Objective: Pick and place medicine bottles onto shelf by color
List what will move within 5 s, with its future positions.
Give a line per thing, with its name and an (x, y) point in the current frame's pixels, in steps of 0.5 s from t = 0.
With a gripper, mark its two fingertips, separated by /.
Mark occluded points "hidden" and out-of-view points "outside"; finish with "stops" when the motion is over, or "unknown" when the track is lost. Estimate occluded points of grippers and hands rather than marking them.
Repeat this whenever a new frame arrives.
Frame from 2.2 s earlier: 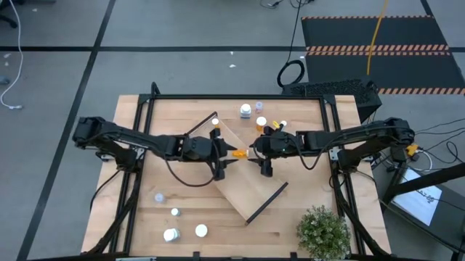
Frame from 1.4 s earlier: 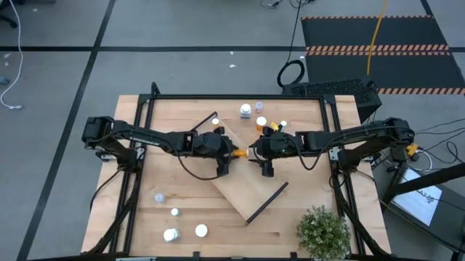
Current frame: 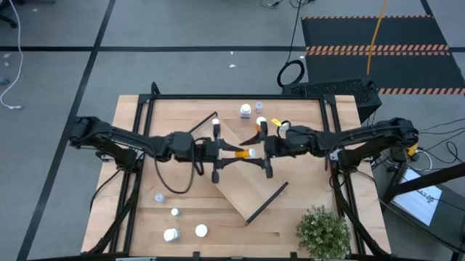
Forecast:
small orange pill bottle: (245, 154) (250, 159) (242, 161) (228, 149) (228, 149) (228, 149) (229, 149) (230, 145) stops
robot's left gripper: (244, 152)/(244, 158) (248, 157)/(248, 164) (240, 158)/(240, 165) (228, 148)/(227, 155) (228, 149)/(227, 155) (228, 149)/(228, 156) (230, 149)/(230, 157) (222, 140)/(222, 158) (215, 132)/(216, 148) (230, 133)/(232, 150) (233, 137)/(234, 152)
robot's right gripper: (241, 160)/(239, 146) (242, 164)/(241, 149) (242, 160)/(242, 145) (233, 160)/(233, 145) (227, 159)/(227, 145) (227, 156)/(226, 148) (226, 156)/(226, 149) (227, 154)/(226, 148) (228, 146)/(228, 141) stops

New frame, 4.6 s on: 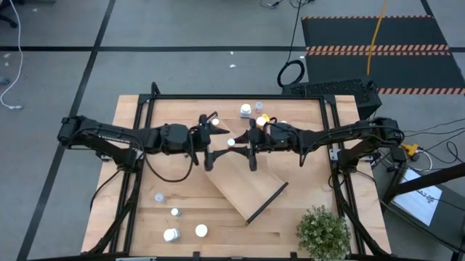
small orange pill bottle: (231, 144) (232, 145) (232, 146) (232, 146) (232, 146) (232, 146) (230, 147) (217, 139) (206, 135) (201, 135) (200, 136)
robot's left gripper: (230, 132)/(232, 148) (233, 137)/(235, 151) (234, 137)/(236, 150) (234, 141)/(235, 150) (235, 142)/(235, 150) (235, 143)/(235, 150) (233, 144)/(234, 151) (222, 138)/(223, 145) (204, 130)/(207, 136) stops
robot's right gripper: (229, 148)/(229, 142) (230, 149)/(230, 144) (230, 149)/(230, 144) (230, 149)/(230, 144) (230, 149)/(230, 144) (230, 149)/(230, 144) (230, 153)/(231, 140) (232, 155)/(232, 142) stops

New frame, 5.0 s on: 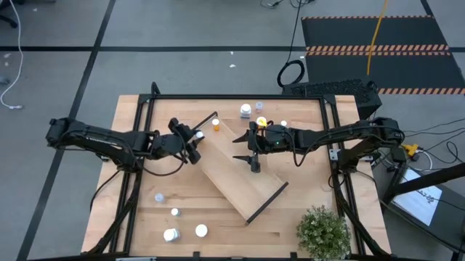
robot's left gripper: (200, 131)/(204, 137) (199, 132)/(203, 138) (198, 129)/(204, 138) (193, 122)/(199, 132) (192, 124)/(197, 135) (194, 132)/(198, 144) (194, 144)/(195, 157) (193, 149)/(194, 162) (192, 146)/(194, 159) stops
robot's right gripper: (233, 156)/(233, 142) (233, 156)/(233, 142) (233, 156)/(233, 142) (233, 156)/(233, 142) (232, 152)/(234, 139) (233, 146)/(235, 133) (245, 115)/(251, 105) (259, 109)/(266, 101) (262, 120)/(270, 110) (261, 123)/(269, 114) (257, 123)/(264, 112)

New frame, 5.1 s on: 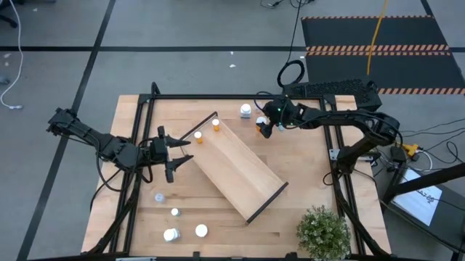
large orange pill bottle: (261, 124) (261, 124) (261, 124) (261, 124) (261, 122) (260, 120) (253, 121) (242, 125) (232, 129) (227, 134) (228, 136)
robot's right gripper: (256, 123)/(263, 112) (257, 125)/(264, 113) (258, 128)/(263, 116) (258, 127)/(262, 117) (258, 126)/(261, 119) (257, 123)/(261, 116) (255, 120)/(258, 112) (245, 127)/(247, 118) (229, 134)/(231, 124) (225, 139)/(228, 129) (228, 140)/(231, 131)

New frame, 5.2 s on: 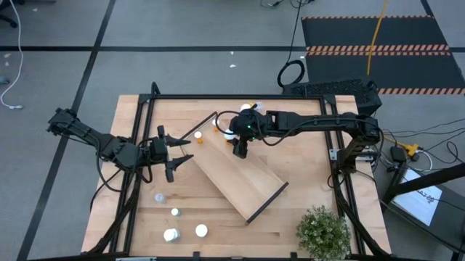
robot's left gripper: (191, 142)/(194, 155) (191, 142)/(194, 155) (191, 142)/(194, 155) (191, 142)/(194, 155) (191, 142)/(194, 155) (191, 142)/(194, 155) (191, 146)/(194, 159) (200, 182)/(199, 196) (203, 215)/(200, 232) (204, 220)/(200, 241) (204, 222)/(201, 239)
robot's right gripper: (228, 141)/(231, 132) (227, 141)/(230, 132) (227, 142)/(229, 131) (224, 144)/(227, 134) (224, 143)/(226, 133) (222, 141)/(224, 130) (223, 140)/(226, 128) (244, 157)/(247, 142) (246, 166)/(249, 151) (246, 169)/(248, 154) (246, 171)/(248, 156)

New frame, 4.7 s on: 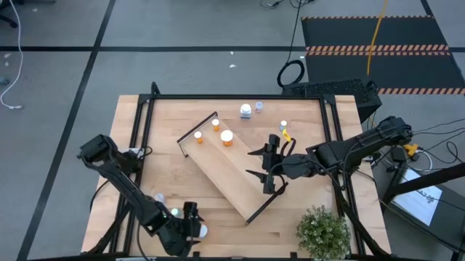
large orange pill bottle: (201, 231) (202, 231) (203, 229) (201, 223) (198, 186) (204, 160) (207, 146) (211, 149) stops
robot's left gripper: (203, 221)/(200, 241) (204, 223)/(201, 237) (204, 223)/(202, 236) (204, 215)/(200, 229) (199, 179)/(198, 192) (204, 153)/(204, 165) (207, 140)/(209, 151) (210, 144)/(212, 155) (210, 144)/(212, 157) (211, 143)/(213, 156) (211, 134)/(214, 149)

